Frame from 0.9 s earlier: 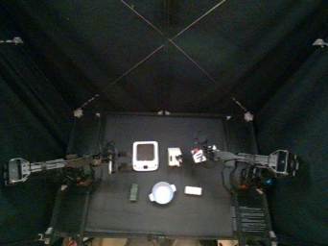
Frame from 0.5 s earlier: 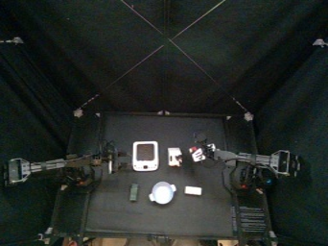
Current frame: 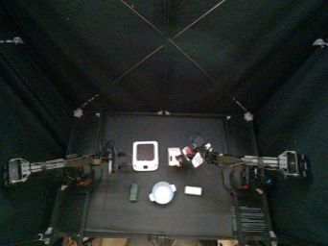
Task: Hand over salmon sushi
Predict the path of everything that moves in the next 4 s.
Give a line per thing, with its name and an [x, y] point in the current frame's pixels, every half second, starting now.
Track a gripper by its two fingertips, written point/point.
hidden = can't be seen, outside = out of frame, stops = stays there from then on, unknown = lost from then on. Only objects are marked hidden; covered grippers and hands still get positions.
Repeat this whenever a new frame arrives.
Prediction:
salmon sushi: [188, 152] [180, 165] [172, 174] [165, 176] [162, 177] stops
robot's left gripper: [131, 155]/[131, 165] [133, 156]/[131, 167] [142, 163]/[139, 175] [153, 166]/[150, 177] [157, 168]/[154, 180] [158, 170]/[154, 182] [159, 171]/[156, 182] [160, 170]/[157, 181] [160, 170]/[158, 180]
robot's right gripper: [186, 156]/[191, 150] [183, 167]/[186, 158] [175, 179]/[175, 169] [167, 181]/[167, 172] [164, 182]/[164, 173] stops

